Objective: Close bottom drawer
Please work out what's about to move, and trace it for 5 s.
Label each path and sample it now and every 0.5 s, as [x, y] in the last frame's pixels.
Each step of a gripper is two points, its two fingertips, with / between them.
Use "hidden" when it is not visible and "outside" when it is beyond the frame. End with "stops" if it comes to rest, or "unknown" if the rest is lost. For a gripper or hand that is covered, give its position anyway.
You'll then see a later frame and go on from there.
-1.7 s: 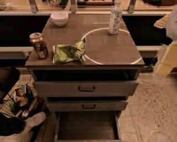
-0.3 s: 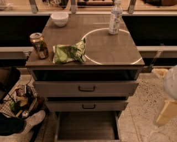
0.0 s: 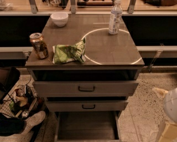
white gripper with yellow fingers: [153, 89]/[157, 141] [152, 93]/[156, 141] [152, 98]/[156, 141] [151, 118]/[154, 141] [145, 132]/[149, 141] outside outside outside outside outside outside

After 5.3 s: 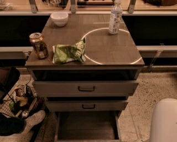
grey drawer with black handle: [87, 128] [87, 128] [87, 128] [87, 128] [87, 127] [87, 126] [87, 125] [87, 123] [87, 123] [87, 122] [88, 121]
white gripper with yellow fingers: outside outside outside outside outside [104, 141]/[104, 141] [99, 139]/[100, 141] [96, 136]/[96, 140] [95, 136]/[95, 140] [95, 135]/[95, 139] [95, 133]/[95, 137]

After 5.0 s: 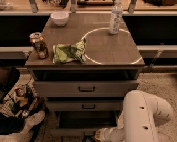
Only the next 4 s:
grey drawer with black handle: [88, 121] [87, 120] [87, 120] [88, 120] [88, 120] [87, 119] [87, 116] [88, 113] [87, 111]
white gripper with yellow fingers: [95, 133]/[95, 137] [95, 131]/[95, 135] [95, 130]/[95, 135] [97, 136]/[96, 140] [98, 139]/[98, 141] [95, 133]/[94, 137] [92, 130]/[92, 135] [88, 126]/[87, 129] [85, 123]/[84, 126]

